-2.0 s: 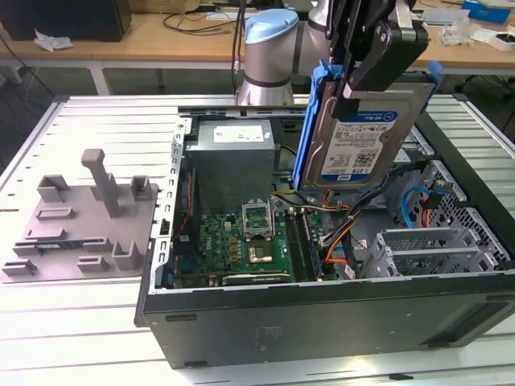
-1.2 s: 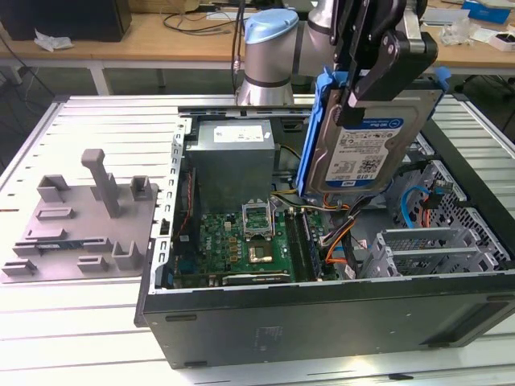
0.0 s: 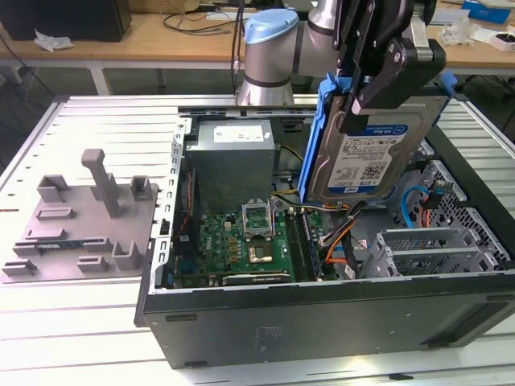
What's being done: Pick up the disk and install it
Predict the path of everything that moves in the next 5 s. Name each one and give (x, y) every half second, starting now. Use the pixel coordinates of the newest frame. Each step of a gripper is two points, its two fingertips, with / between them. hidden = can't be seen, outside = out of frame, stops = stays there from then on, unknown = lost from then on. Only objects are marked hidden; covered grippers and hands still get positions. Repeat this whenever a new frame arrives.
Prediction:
hard disk in blue caddy: (371, 141) (371, 141) (374, 142) (378, 143) (388, 147) (403, 153) (425, 160) (440, 164) (449, 167) (457, 171) (466, 174)
gripper: (349, 121)/(358, 141) (349, 121)/(358, 141) (352, 122)/(361, 142) (356, 123)/(365, 143) (362, 125)/(372, 146) (383, 133)/(395, 154) (409, 139)/(422, 161) (424, 142)/(437, 164) (442, 146)/(457, 168) (454, 148)/(470, 171) (461, 150)/(477, 172)

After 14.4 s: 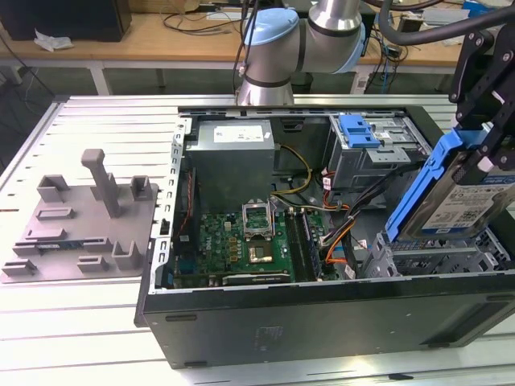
hard disk in blue caddy: (470, 190) (469, 191) (469, 192) (468, 192) (468, 194) (466, 195) (465, 198) (463, 200) (460, 203) (458, 206) (456, 209)
gripper: (458, 164)/(473, 186) (458, 166)/(472, 188) (457, 167)/(472, 189) (457, 168)/(472, 190) (457, 169)/(472, 191) (456, 172)/(470, 194) (454, 174)/(469, 196) (453, 177)/(467, 199) (450, 182)/(463, 204) (448, 184)/(462, 206) (446, 187)/(459, 209)

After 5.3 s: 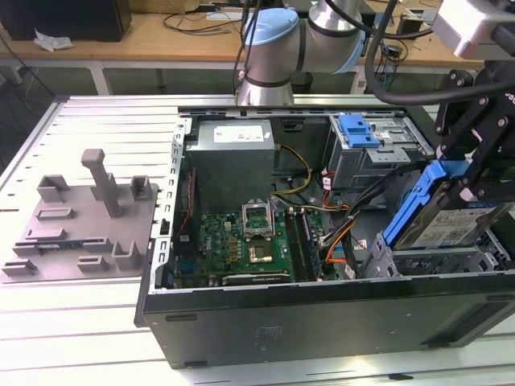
hard disk in blue caddy: (455, 211) (453, 215) (450, 218) (448, 221) (446, 223) (441, 229) (434, 237) (426, 246) (418, 255) stops
gripper: (445, 190)/(458, 211) (443, 193)/(455, 214) (440, 197)/(452, 218) (437, 201)/(449, 222) (435, 204)/(447, 225) (434, 201)/(449, 228) (434, 201)/(449, 229) (434, 200)/(449, 227) stops

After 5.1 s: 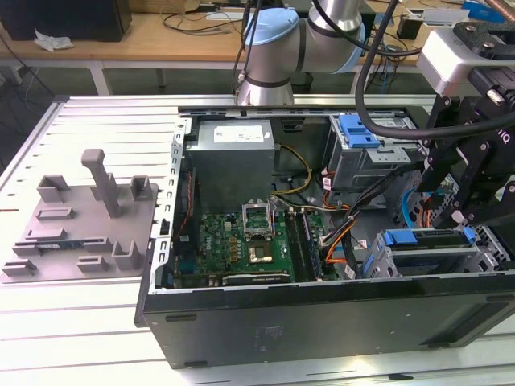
gripper: (433, 197)/(452, 230) (433, 197)/(452, 230) (429, 191)/(447, 222) (418, 174)/(435, 201) (405, 154)/(421, 177) (401, 149)/(417, 170) (401, 150)/(417, 170) (397, 148)/(413, 166) (406, 145)/(423, 164) (430, 144)/(449, 162) (439, 144)/(458, 162)

